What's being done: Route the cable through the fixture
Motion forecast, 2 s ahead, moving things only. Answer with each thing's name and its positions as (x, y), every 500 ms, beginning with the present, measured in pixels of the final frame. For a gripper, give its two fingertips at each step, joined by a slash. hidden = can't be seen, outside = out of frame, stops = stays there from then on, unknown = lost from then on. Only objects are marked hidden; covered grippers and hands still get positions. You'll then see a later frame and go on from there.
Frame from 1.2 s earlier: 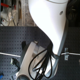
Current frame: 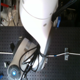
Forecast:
white cable: (40, 58) (40, 58) (39, 59) (39, 60) (39, 61)
robot gripper: (31, 55)/(30, 57) (30, 56)/(29, 58) (29, 56)/(27, 58) (27, 55)/(26, 57) (26, 54)/(25, 56)

